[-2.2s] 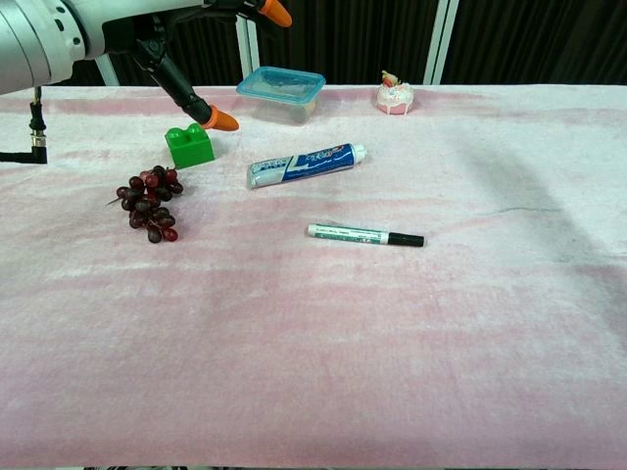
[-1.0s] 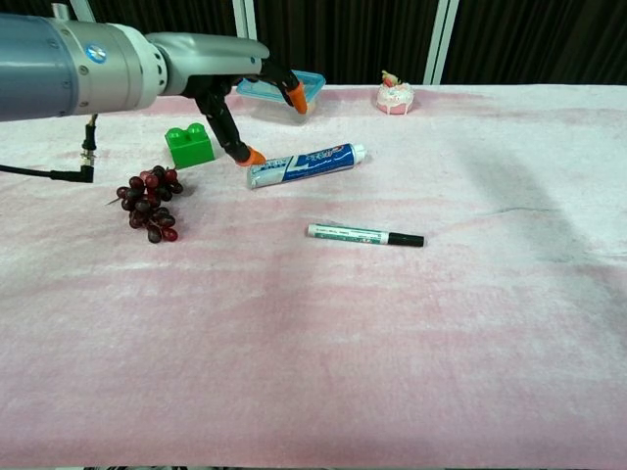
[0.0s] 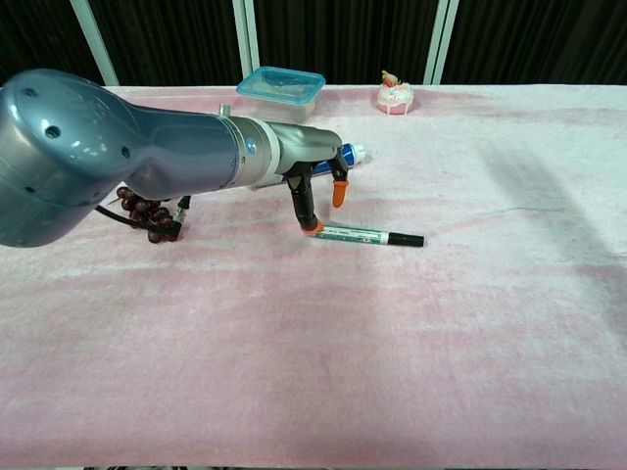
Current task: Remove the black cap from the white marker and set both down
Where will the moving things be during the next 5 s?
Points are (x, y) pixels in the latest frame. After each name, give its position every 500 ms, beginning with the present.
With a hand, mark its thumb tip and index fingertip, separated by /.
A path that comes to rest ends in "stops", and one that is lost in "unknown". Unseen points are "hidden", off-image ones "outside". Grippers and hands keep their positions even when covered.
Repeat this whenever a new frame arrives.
white and green marker: (353, 235) (353, 235) (353, 235) (353, 235) (353, 236) (354, 235) (349, 227) (348, 209) (358, 185) (369, 176) (374, 174)
black marker cap: (406, 240) (406, 240) (406, 240) (406, 240) (406, 241) (406, 246) (401, 238) (401, 216) (414, 186) (427, 176) (432, 174)
left robot hand: (321, 227)/(337, 205) (332, 237)/(346, 215) (334, 238)/(345, 220) (338, 240)/(348, 225) (339, 242)/(349, 228) (340, 240)/(349, 228) (335, 232)/(343, 219) (335, 216)/(341, 202) (345, 193)/(350, 178) (356, 183)/(360, 169) (361, 182)/(364, 167)
right robot hand: outside outside outside outside outside outside outside outside (573, 73)/(555, 31) (501, 155)/(480, 96) (473, 173)/(460, 131)

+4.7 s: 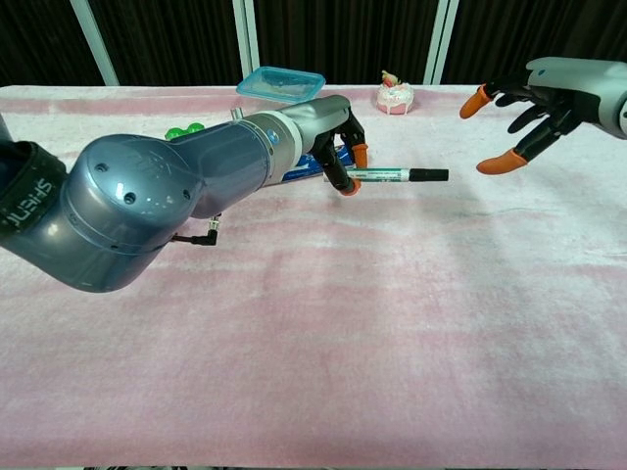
white and green marker: (371, 175) (375, 174) (375, 172) (376, 173) (379, 174) (379, 175) (379, 175) (370, 178) (360, 189) (350, 204) (348, 207)
black marker cap: (429, 175) (434, 174) (433, 173) (434, 173) (438, 173) (438, 174) (443, 174) (465, 176) (478, 212) (487, 254) (492, 258)
left robot hand: (359, 182)/(362, 168) (363, 181)/(366, 167) (362, 180)/(365, 165) (363, 181)/(366, 166) (366, 181)/(368, 167) (366, 183)/(368, 168) (366, 183)/(368, 169) (355, 185)/(358, 172) (343, 197)/(347, 183) (340, 209)/(351, 161) (302, 164)/(331, 93)
right robot hand: (479, 168)/(462, 116) (468, 176)/(458, 141) (459, 182)/(454, 158) (454, 181)/(452, 165) (450, 181)/(449, 167) (448, 182)/(449, 169) (452, 182)/(455, 170) (474, 185)/(478, 172) (488, 212)/(484, 190) (493, 232)/(484, 172) outside

